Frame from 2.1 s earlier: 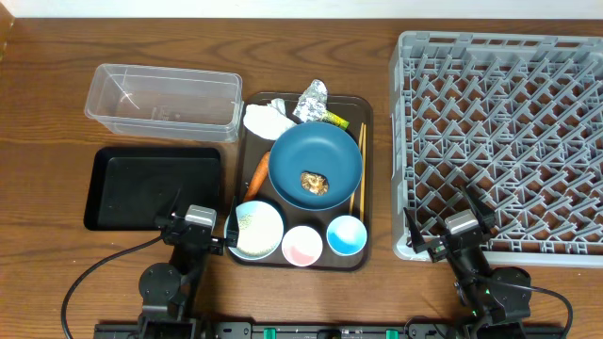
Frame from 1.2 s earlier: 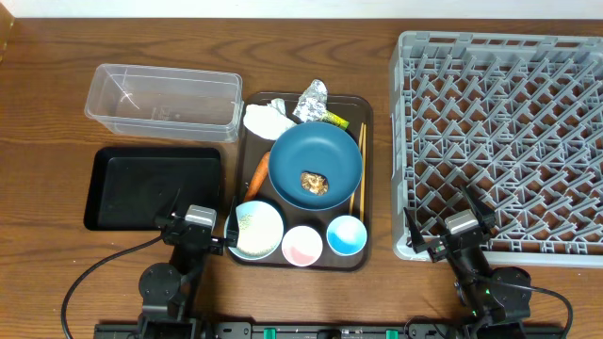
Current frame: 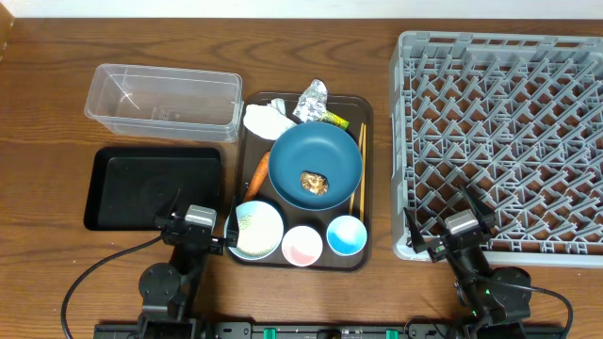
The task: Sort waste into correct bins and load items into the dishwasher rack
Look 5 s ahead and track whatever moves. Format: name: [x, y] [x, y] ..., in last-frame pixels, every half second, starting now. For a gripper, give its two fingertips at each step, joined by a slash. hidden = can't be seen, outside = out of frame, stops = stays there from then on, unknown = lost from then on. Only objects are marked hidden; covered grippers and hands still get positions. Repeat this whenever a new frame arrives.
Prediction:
pink cup: [301, 246] [301, 246] [301, 246] [301, 246] [301, 246] [301, 246] [299, 241] [296, 236] [283, 208] [264, 160] [281, 157]
robot's left gripper: [185, 186]/[234, 198] [199, 189]/[246, 203] [194, 169]/[243, 182] [217, 155]/[261, 160] [235, 177]/[277, 178] [258, 209]/[284, 214] [280, 224]/[297, 230] [291, 235]/[292, 235] [260, 201]/[261, 201] [257, 159]/[258, 159] [271, 158]/[271, 158]
robot's right gripper: [408, 208]/[457, 186] [403, 208]/[452, 183] [412, 179]/[463, 159] [394, 145]/[439, 129] [394, 147]/[438, 135] [399, 148]/[444, 146] [399, 145]/[444, 143] [399, 144]/[444, 142] [394, 137]/[438, 133] [342, 145]/[368, 123] [298, 188]/[310, 149]

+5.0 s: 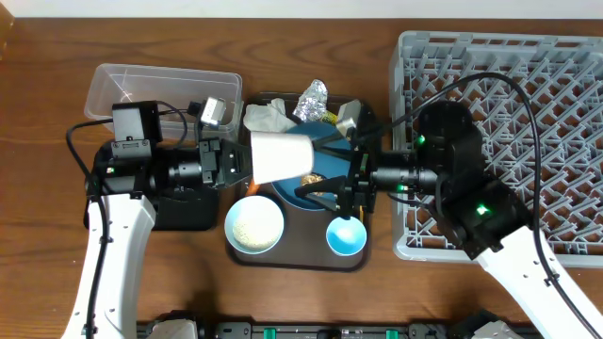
pink cup: [281, 157] [276, 154] [283, 157] [341, 152] [409, 145] [480, 150] [536, 195] [519, 202] [511, 204] stops
robot's left gripper: [271, 158]/[271, 158] [270, 158]/[270, 158] [274, 157]/[274, 157] [296, 168]/[296, 169] [277, 129]/[282, 141] [271, 127]/[275, 133] [271, 127]/[275, 133] [271, 127]/[275, 133] [310, 151]/[321, 161] [312, 207]/[340, 221] [330, 225]/[334, 228]
robot's right gripper: [298, 188]/[310, 149] [282, 174]/[294, 138] [314, 170]/[321, 130] [303, 183]/[304, 156] [341, 157]/[352, 141] [496, 163]/[518, 175] [532, 189]/[552, 209] [514, 190]/[539, 218] [511, 152]/[542, 180] [492, 138]/[526, 161] [492, 137]/[525, 161]

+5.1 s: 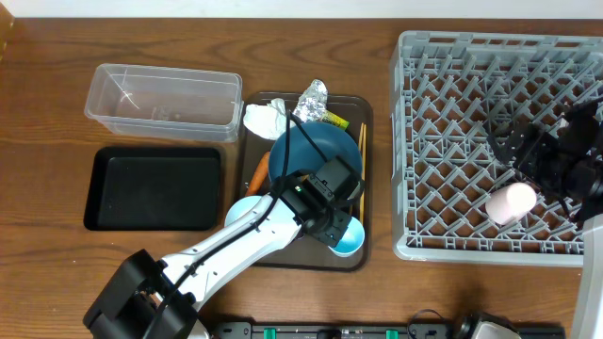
light blue cup: [345, 235] [324, 194] [291, 144] [295, 155] [320, 154] [431, 131] [542, 152] [578, 186] [566, 198] [562, 200] [557, 201]
robot's left gripper: [332, 226]/[333, 227] [296, 169]/[297, 170] [270, 139]/[270, 139] [279, 149]/[279, 149] [281, 146]/[281, 148] [279, 136]/[281, 151] [279, 136]/[281, 150] [280, 137]/[282, 150] [280, 137]/[281, 150] [273, 135]/[285, 142] [247, 161]/[281, 164]
robot's right gripper: [492, 137]/[526, 161] [473, 135]/[505, 150] [356, 148]/[374, 122] [313, 181]/[322, 140] [303, 178]/[310, 152] [399, 139]/[418, 128] [558, 154]/[579, 173] [577, 188]/[591, 211] [554, 186]/[572, 222] [556, 128]/[579, 159] [458, 110]/[495, 113]

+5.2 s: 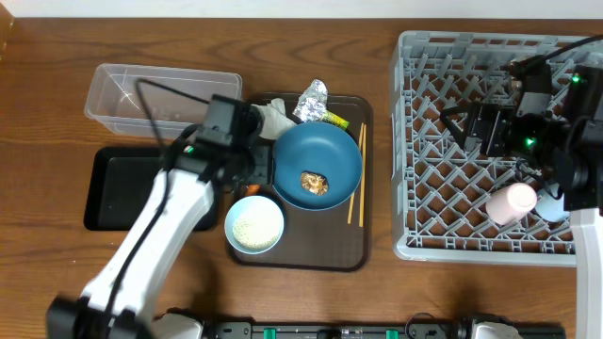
dark blue plate: [315, 166] [317, 166] [321, 168] [316, 167] [288, 166] [248, 172] [223, 182] [190, 189] [148, 177] [131, 146] [186, 132]
brown food scrap: [314, 183] [315, 183] [318, 185] [317, 188] [297, 192] [262, 202] [236, 211] [211, 207] hidden hidden hidden
robot's left gripper: [248, 164]/[275, 165] [265, 167]/[276, 168] [279, 173]/[289, 174] [283, 170]/[284, 170] [238, 156]/[239, 156] [190, 164]/[191, 164] [168, 185]/[170, 185] [131, 197]/[132, 197] [103, 185]/[104, 185] [106, 147]/[107, 146] [104, 148]/[105, 148]

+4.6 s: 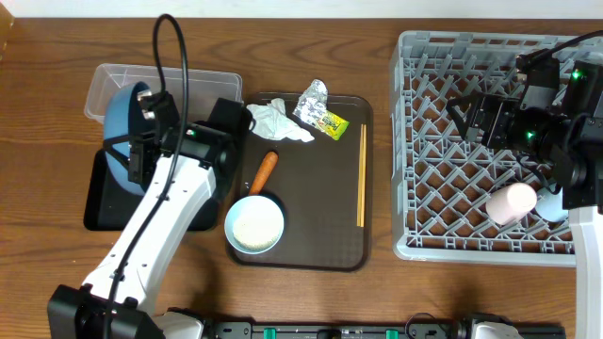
dark blue plate: [129, 138] [201, 130] [272, 121] [325, 124] [381, 111] [541, 62] hidden hidden hidden [577, 83] [546, 97]
robot's left gripper: [110, 144]/[111, 144] [108, 146]/[109, 146] [185, 136]/[186, 136] [279, 113]/[281, 113] [280, 112]/[312, 120] [274, 111]/[323, 123] [274, 113]/[323, 125] [273, 118]/[321, 130] stops
robot's right gripper: [451, 105]/[492, 109] [450, 106]/[492, 110] [449, 108]/[489, 111] [381, 132]/[408, 117] [390, 115]/[393, 114] outside outside outside [585, 119]/outside [557, 105]/outside [526, 94]/[590, 98]

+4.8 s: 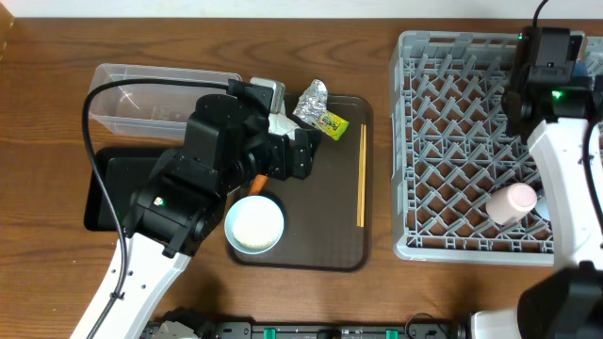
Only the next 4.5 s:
dark blue plate: [561, 89] [524, 108] [509, 115] stops
light blue bowl: [254, 225] [254, 225] [254, 225] [254, 225] [254, 225] [253, 229] [219, 200] [197, 190] [180, 187] [163, 184]
white rice: [255, 228] [255, 228] [255, 228] [255, 228] [255, 228] [254, 232] [220, 202] [197, 200] [178, 207] [159, 213]
robot's left gripper: [272, 122]/[320, 134] [268, 130]/[316, 143] [230, 174]/[276, 177] [261, 218]/[286, 223] [279, 238]/[293, 242] [281, 242]/[282, 243] [250, 191]/[251, 191] [186, 159]/[187, 158] [153, 175]/[154, 175] [153, 175]/[153, 175]
robot's right gripper: [542, 93]/outside [482, 102]/[541, 106] [419, 116]/[465, 119] [415, 117]/[459, 119] stops

